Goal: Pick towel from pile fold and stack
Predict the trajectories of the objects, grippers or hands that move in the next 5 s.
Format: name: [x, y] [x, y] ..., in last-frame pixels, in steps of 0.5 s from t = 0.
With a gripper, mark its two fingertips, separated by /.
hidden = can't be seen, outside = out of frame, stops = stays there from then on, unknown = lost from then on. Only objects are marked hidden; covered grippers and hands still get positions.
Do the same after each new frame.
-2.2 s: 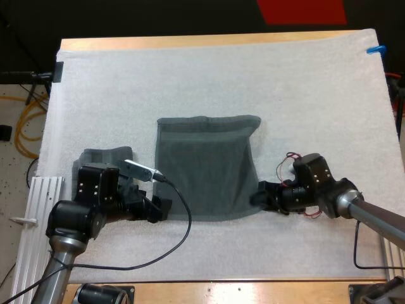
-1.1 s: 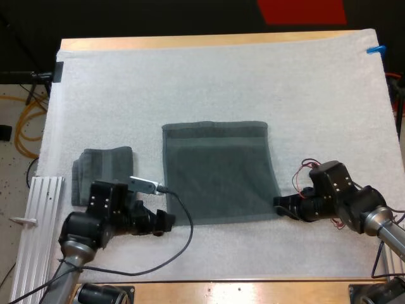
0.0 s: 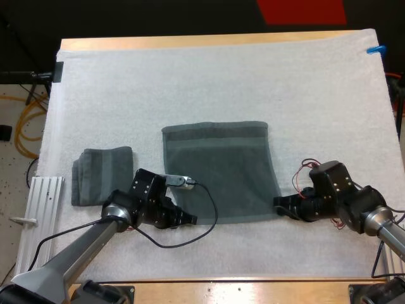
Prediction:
dark gray towel: [220, 173] [220, 172] [220, 172] [220, 170] [221, 170] [221, 170] [221, 170] [221, 170] [221, 170] [220, 171] [244, 168]
robot's left gripper: [189, 217]/[190, 217] [180, 231]/[181, 231] [181, 190]/[182, 190] [185, 169]/[185, 169] [182, 156]/[192, 153] [174, 141]/[188, 144] [159, 181]/[182, 184] [157, 192]/[180, 195] stops
robot's right gripper: [283, 208]/[283, 208] [278, 221]/[278, 221] [272, 182]/[272, 182] [269, 165]/[269, 165] [250, 141]/[271, 141] [256, 141]/[283, 133] [284, 171]/[314, 164] [271, 162]/[293, 159] [261, 160]/[279, 159] [251, 174]/[263, 173] [279, 167]/[279, 167]

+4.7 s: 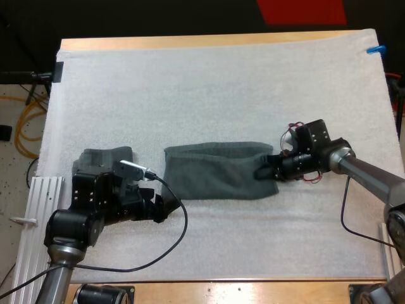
dark gray towel: [220, 171] [259, 165] [257, 166] [251, 168] [249, 166] [248, 164] [249, 165] stops
robot's left gripper: [157, 192]/[180, 196] [157, 192]/[180, 196] [157, 192]/[180, 196] [157, 192]/[180, 196] [157, 192]/[180, 196] [157, 192]/[180, 196] [157, 192]/[180, 196] [157, 192]/[180, 196] [158, 186]/[181, 190] [166, 157]/[187, 157] [202, 151]/[226, 150]
robot's right gripper: [259, 174]/[261, 174] [305, 161]/[305, 160] [295, 161]/[296, 161] [244, 172]/[244, 172] [230, 162]/[243, 162] [220, 148]/[241, 144] [231, 164]/[254, 154] [235, 154]/[258, 138] [229, 176]/[248, 159] [265, 163]/[292, 137] [304, 200]/[336, 174]

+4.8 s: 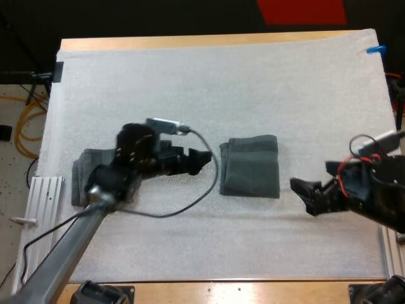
dark gray towel: [250, 167] [251, 167] [252, 167] [245, 164] [226, 155] [136, 161] [106, 163] [104, 165] [101, 172] stops
robot's left gripper: [190, 151]/[214, 150] [211, 160]/[234, 154] [228, 167]/[250, 159] [243, 172]/[259, 168] [225, 151]/[226, 150] [136, 154]/[137, 154] [102, 155]/[103, 154] [90, 158]/[99, 156] [69, 159]/[87, 156] [82, 165]/[98, 162] [93, 185]/[108, 182]
robot's right gripper: [293, 185]/[324, 159] [309, 207]/[341, 181] [311, 205]/[343, 180] [311, 205]/[343, 180] [313, 203]/[347, 178] [311, 197]/[345, 172] stops

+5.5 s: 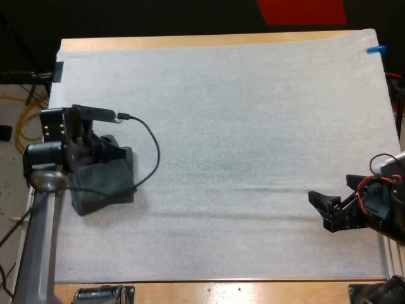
robot's left gripper: [97, 139]/[114, 138] [140, 136]/[157, 140] [96, 129]/[115, 130] [59, 139]/[80, 138] [70, 171]/[94, 175] [71, 237]/[94, 241] [82, 264]/[103, 265] [79, 233]/[100, 235] [92, 215]/[111, 217] stops
robot's right gripper: [310, 198]/[343, 173] [277, 162]/[308, 137] [320, 129]/[356, 113] [367, 133]/outside [379, 181]/outside [371, 220]/outside [367, 220]/outside [367, 221]/outside [360, 219]/outside [353, 220]/[395, 206] [353, 220]/[395, 206]

